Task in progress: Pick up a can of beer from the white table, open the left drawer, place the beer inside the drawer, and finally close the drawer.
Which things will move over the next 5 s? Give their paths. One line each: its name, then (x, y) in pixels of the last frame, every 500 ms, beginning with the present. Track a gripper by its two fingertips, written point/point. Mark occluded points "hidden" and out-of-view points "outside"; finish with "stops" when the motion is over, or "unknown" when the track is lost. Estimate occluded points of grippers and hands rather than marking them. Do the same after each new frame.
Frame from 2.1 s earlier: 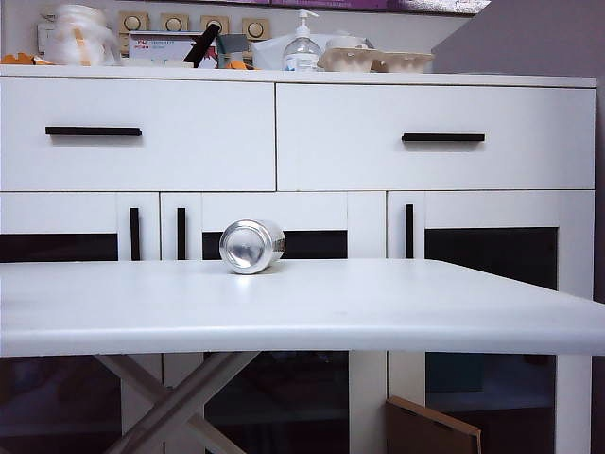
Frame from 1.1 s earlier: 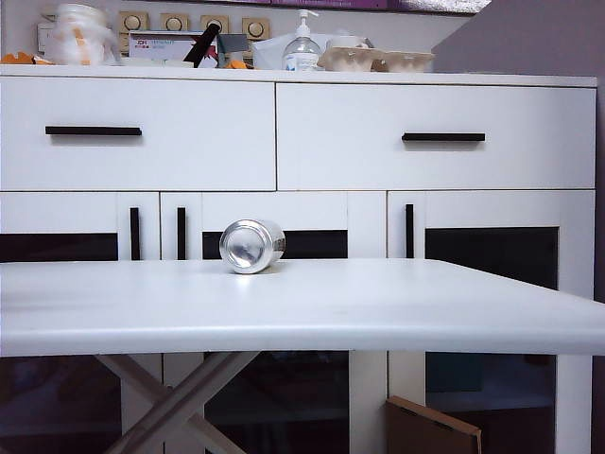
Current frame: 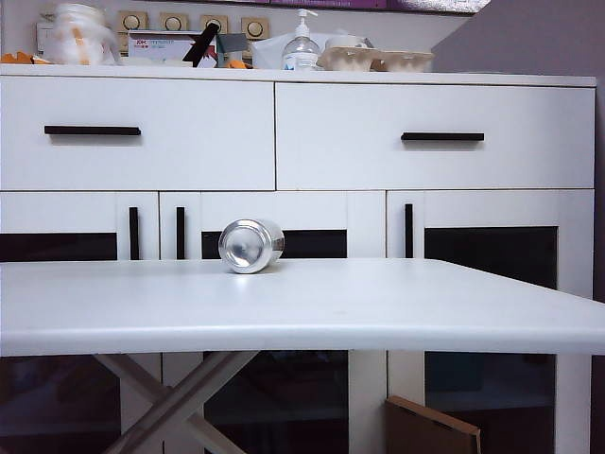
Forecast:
silver beer can: (251, 246) (251, 246) (251, 246) (251, 246) (251, 246) (251, 246) (251, 246) (252, 246) (258, 229) (268, 178) hidden
robot's right gripper: outside outside (297, 23)/(299, 26) (241, 111)/(284, 144) (232, 169)/(287, 200) (227, 199)/(284, 223) (217, 228)/(277, 250) (217, 253)/(278, 272) (211, 253)/(256, 272) (225, 194)/(269, 214) (240, 49)/(284, 73)

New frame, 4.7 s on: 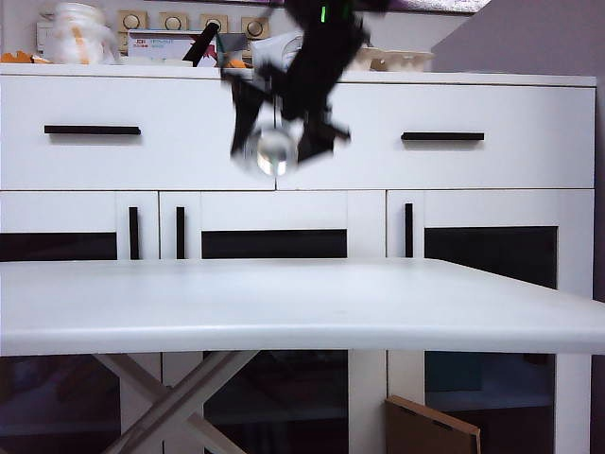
robot's left gripper: outside outside outside outside outside outside (86, 3)/(87, 0) (92, 96)/(90, 67) (91, 126)/(87, 69) (100, 138)/(98, 93) (103, 137)/(102, 99)
robot's right gripper: (227, 155)/(271, 175) (248, 9)/(292, 35) outside outside outside outside stops

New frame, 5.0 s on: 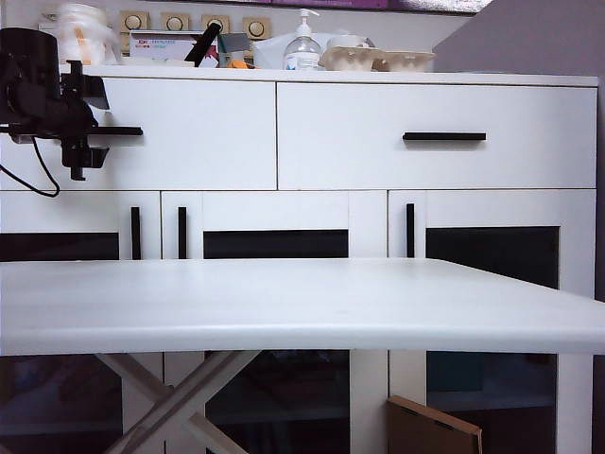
white drawer with black handle: (137, 134) (137, 134) (137, 134) (138, 131) (138, 124) (137, 115) (138, 104) (139, 93) stops
robot's left gripper: (103, 137)/(101, 95) (104, 122)/(104, 116) (107, 120)/(107, 114) (95, 119)/(95, 113) (86, 114)/(86, 108) (60, 105)/(59, 98) (32, 91)/(32, 83) (2, 77)/(2, 68) outside outside outside

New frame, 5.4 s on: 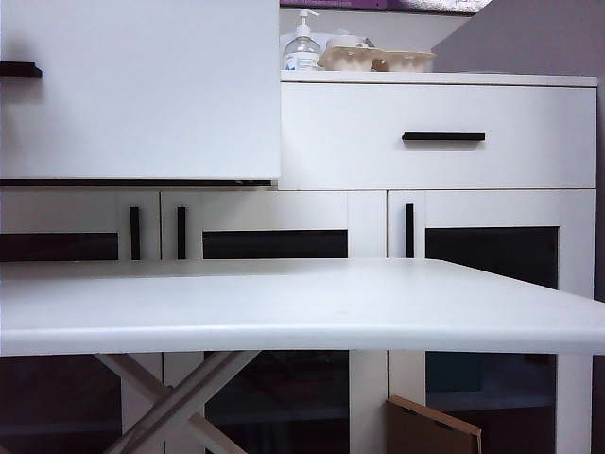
robot's right gripper: outside outside outside outside outside outside outside outside/(171, 10) (124, 21)/(168, 50) (122, 20)/(171, 53) (129, 17)/(168, 43)

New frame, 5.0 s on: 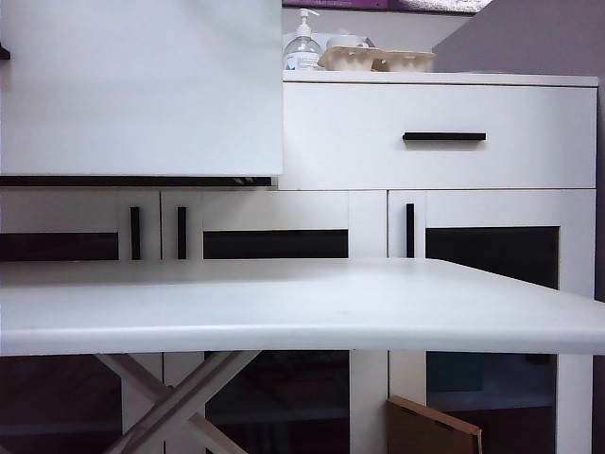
white drawer with black handle: (140, 88) (140, 88) (140, 88) (140, 88) (140, 88) (140, 89) (139, 91) (138, 94) (138, 101) (137, 108) (137, 115)
robot's left gripper: outside outside outside outside outside outside outside (20, 21)/(23, 20) (43, 52)/(46, 52) (45, 37)/(48, 37) (69, 58)/(71, 58)
robot's right gripper: (131, 17)/(167, 42) outside outside outside outside outside outside outside outside stops

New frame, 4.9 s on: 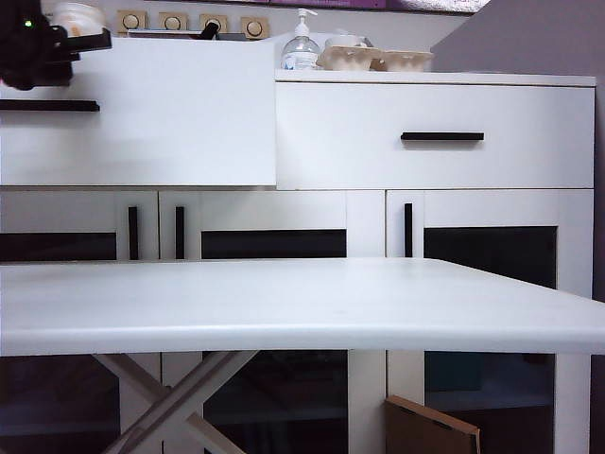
white drawer with black handle: (137, 113) (137, 122) (137, 127) (137, 131) stops
robot's left gripper: (63, 64)/(66, 63) (95, 65)/(97, 65) (119, 75)/(121, 75) (118, 81)/(120, 81) (123, 89)/(125, 89) outside outside outside outside outside outside

